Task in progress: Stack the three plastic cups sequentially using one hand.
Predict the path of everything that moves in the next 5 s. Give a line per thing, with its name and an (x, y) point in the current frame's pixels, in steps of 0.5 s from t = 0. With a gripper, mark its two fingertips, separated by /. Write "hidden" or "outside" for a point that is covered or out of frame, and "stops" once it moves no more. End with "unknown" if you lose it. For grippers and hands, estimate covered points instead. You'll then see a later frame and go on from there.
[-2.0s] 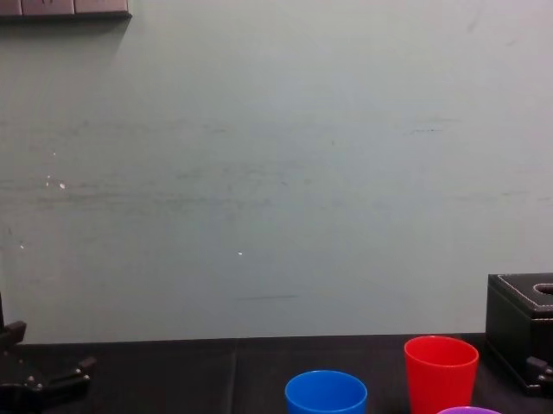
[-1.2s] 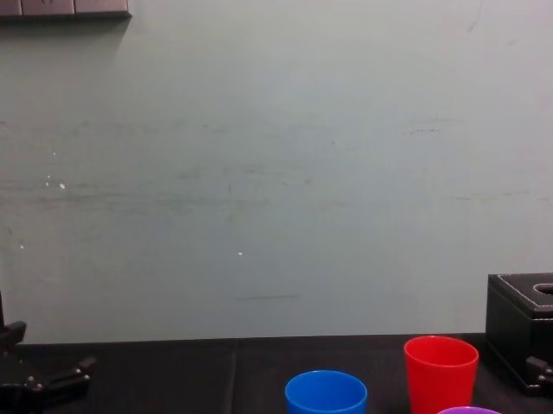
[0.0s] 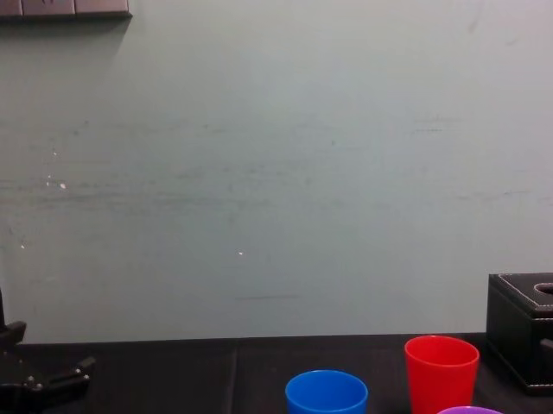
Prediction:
right gripper: (544, 350)/(551, 326) outside outside outside outside outside (443, 412)/(496, 411) (434, 412)/(487, 411) (434, 412)/(486, 412) (437, 412)/(479, 412) (435, 412)/(483, 406)

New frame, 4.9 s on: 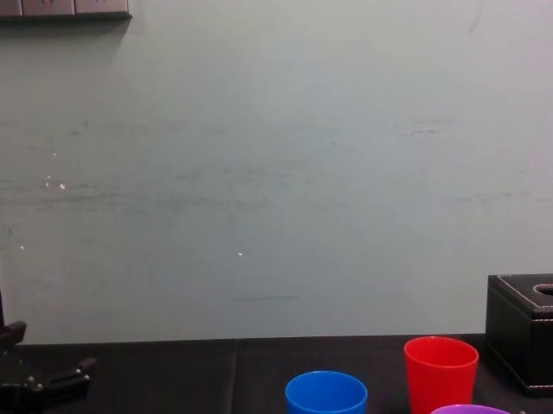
purple plastic cup: (470, 410) (485, 395) (474, 340) (464, 285) (450, 275) (446, 289) (448, 299) (445, 308) (440, 313) (440, 323) (442, 336)
right gripper: (435, 412)/(479, 412) (438, 403)/(499, 376) (429, 332)/(490, 311) (421, 262)/(482, 247) (410, 250)/(469, 236) (406, 265)/(465, 250) (410, 274)/(467, 260) (406, 283)/(462, 267) (401, 289)/(457, 273) (402, 300)/(457, 283) (404, 315)/(458, 296)

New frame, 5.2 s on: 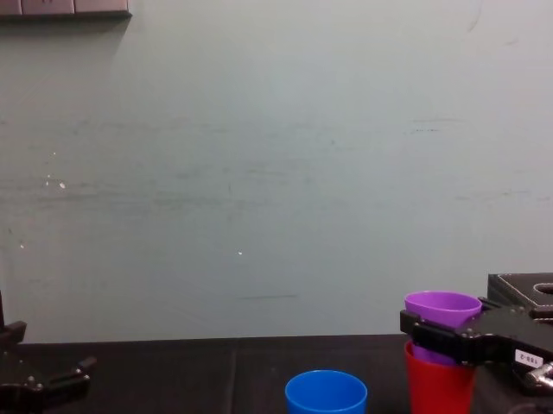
purple plastic cup: (442, 342) (442, 347) (441, 358) (441, 373) stops
right gripper: (404, 321)/(459, 302) (404, 327)/(458, 307) (403, 329)/(457, 308) (400, 323)/(456, 299) (407, 331)/(463, 300) (424, 379)/(477, 335) (395, 409)/(451, 387) (344, 412)/(406, 395) (305, 412)/(368, 391) (290, 412)/(353, 387) (283, 412)/(343, 380)

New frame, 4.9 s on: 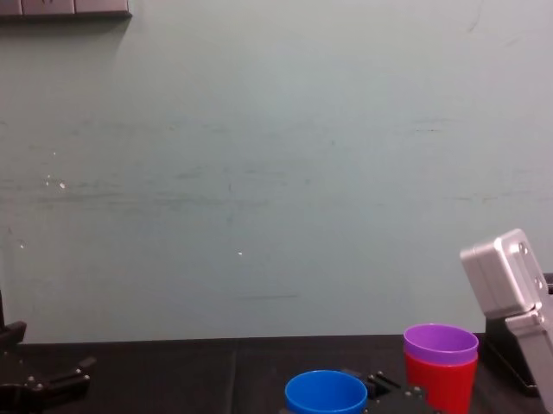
blue plastic cup: (326, 398) (326, 398) (326, 398) (325, 396) (323, 392) (337, 346) (391, 277) (428, 256) (445, 265) (446, 280) (440, 286)
right gripper: (283, 412)/(344, 380) (281, 412)/(340, 381) (281, 412)/(341, 381) (283, 409)/(338, 377) (286, 401)/(334, 370) (300, 330)/(355, 305) (355, 254)/(412, 235) (392, 232)/(448, 215) (410, 240)/(463, 225) (413, 256)/(464, 240) (406, 262)/(457, 246)

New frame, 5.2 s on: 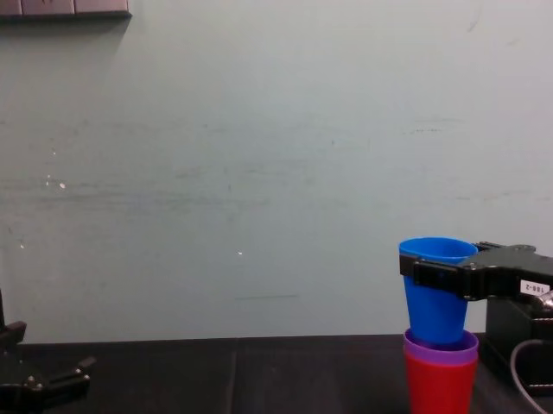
blue plastic cup: (438, 289) (436, 294) (438, 299) (440, 309) (438, 320) (439, 323) (440, 327) (441, 344) (441, 364) stops
right gripper: (404, 265)/(455, 248) (402, 269)/(453, 253) (404, 275)/(454, 258) (406, 286)/(457, 269) (405, 297)/(455, 279) (405, 301)/(456, 283) (406, 305)/(457, 287) (404, 305)/(458, 286) (402, 304)/(459, 283) (414, 309)/(474, 286) (427, 342)/(492, 319)

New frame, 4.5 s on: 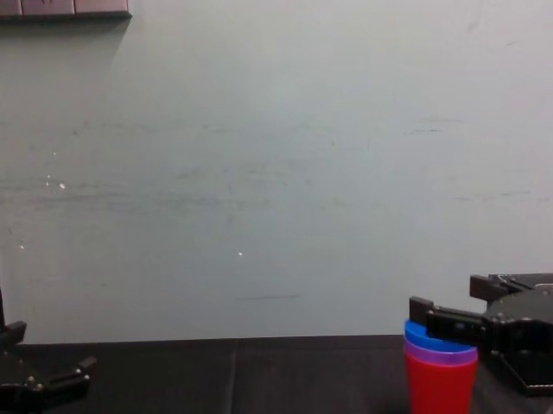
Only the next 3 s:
right gripper: (414, 309)/(474, 286) (427, 342)/(492, 319) (439, 376)/(509, 351) (452, 410)/(526, 384) stops

